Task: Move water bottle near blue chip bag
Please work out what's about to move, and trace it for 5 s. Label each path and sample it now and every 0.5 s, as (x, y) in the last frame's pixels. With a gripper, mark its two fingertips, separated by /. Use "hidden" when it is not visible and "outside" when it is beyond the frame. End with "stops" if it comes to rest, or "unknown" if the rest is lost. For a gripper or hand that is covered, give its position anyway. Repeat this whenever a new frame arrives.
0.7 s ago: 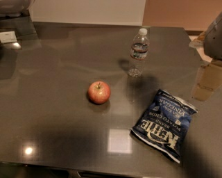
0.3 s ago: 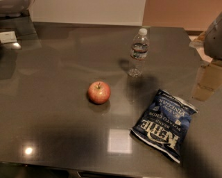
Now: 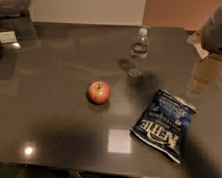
clear plastic water bottle: (138, 54) (138, 54) (138, 54) (138, 54) (138, 54) (138, 54) (138, 54) (138, 54) (141, 55) (145, 58) (147, 66)
robot gripper: (190, 95)/(188, 41) (177, 79)/(181, 34) (165, 68)/(173, 29) (155, 61)/(166, 27) (148, 60)/(158, 29) (141, 59)/(150, 31) (137, 57)/(142, 37) (137, 53)/(140, 42) (141, 53)/(143, 44) (146, 55)/(148, 46) (149, 65)/(151, 54)

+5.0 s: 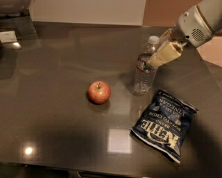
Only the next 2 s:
clear plastic water bottle: (147, 66) (148, 73) (148, 76) stops
robot gripper: (149, 65)/(151, 54) (150, 72)/(152, 60) (151, 75)/(153, 63) (151, 78)/(153, 61) (152, 83)/(154, 51)

